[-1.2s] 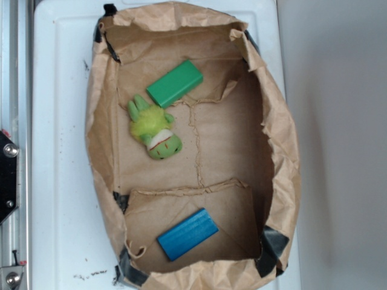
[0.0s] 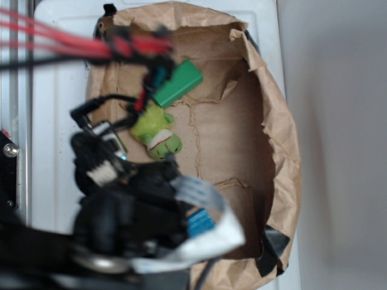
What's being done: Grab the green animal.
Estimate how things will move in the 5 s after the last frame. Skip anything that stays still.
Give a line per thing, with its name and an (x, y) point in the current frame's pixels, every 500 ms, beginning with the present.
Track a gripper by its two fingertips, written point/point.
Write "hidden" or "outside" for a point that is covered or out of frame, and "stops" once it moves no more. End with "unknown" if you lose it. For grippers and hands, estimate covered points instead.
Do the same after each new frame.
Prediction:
robot's right gripper: (133, 155)/(165, 223) (165, 122)/(210, 168) (163, 116)/(216, 146) (163, 117)/(214, 148) (162, 117)/(214, 148) (185, 110)/(214, 161) (200, 101)/(201, 159) (200, 102)/(201, 159) (202, 102)/(184, 156) (208, 101)/(182, 150) (208, 101)/(180, 147)

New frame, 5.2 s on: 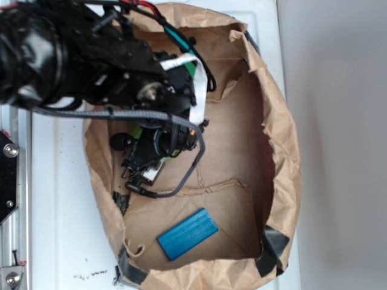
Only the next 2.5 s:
robot's right gripper: (205, 103)/(177, 147) (197, 103)/(167, 144) (194, 109)/(171, 141) (191, 114)/(170, 145) (207, 114)/(193, 154) (211, 119)/(215, 167)

